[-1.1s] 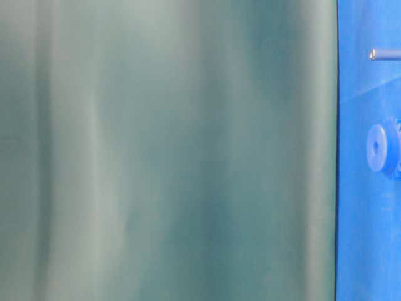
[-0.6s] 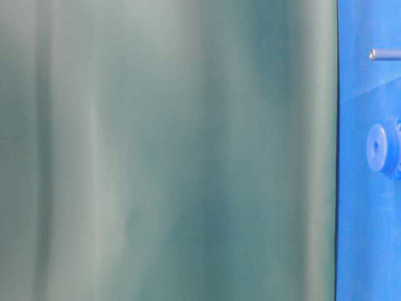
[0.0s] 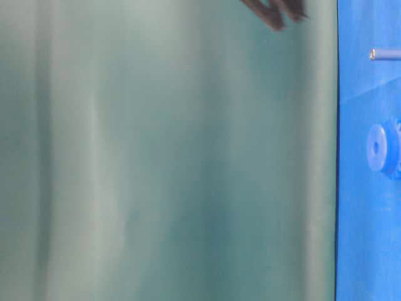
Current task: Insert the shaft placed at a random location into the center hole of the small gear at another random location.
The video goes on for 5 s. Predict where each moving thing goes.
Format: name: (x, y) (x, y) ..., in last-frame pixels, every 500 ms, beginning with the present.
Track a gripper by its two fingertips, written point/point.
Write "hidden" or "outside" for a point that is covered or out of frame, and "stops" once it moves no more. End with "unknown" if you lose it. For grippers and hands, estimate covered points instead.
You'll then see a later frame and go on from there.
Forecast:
metal shaft: (390, 55) (390, 55) (390, 54) (384, 54) (353, 58) (345, 91) (340, 120) (352, 133) (364, 146) hidden hidden
black robot gripper: (301, 18)/(279, 28) (382, 55)/(355, 53) (391, 65)/(369, 62) (375, 64)/(368, 64) (338, 67)/(334, 68) (331, 100)/(327, 101) (327, 130)/(323, 130) (339, 143)/(335, 143) (352, 156)/(348, 155) (363, 159)/(359, 158) (369, 161)/(365, 160)

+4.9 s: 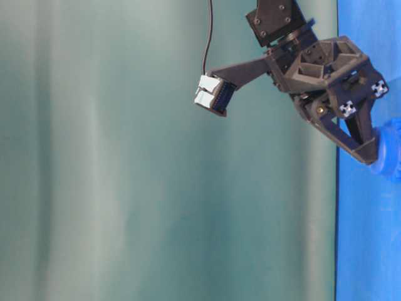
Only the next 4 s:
black robot gripper: (372, 161)/(368, 160) (348, 160)/(344, 158) (324, 159)/(319, 157) (300, 159)/(294, 155) (269, 141)/(265, 138) (239, 123)/(235, 120) (214, 100)/(212, 98) (223, 82)/(218, 83) (224, 82)/(219, 83)

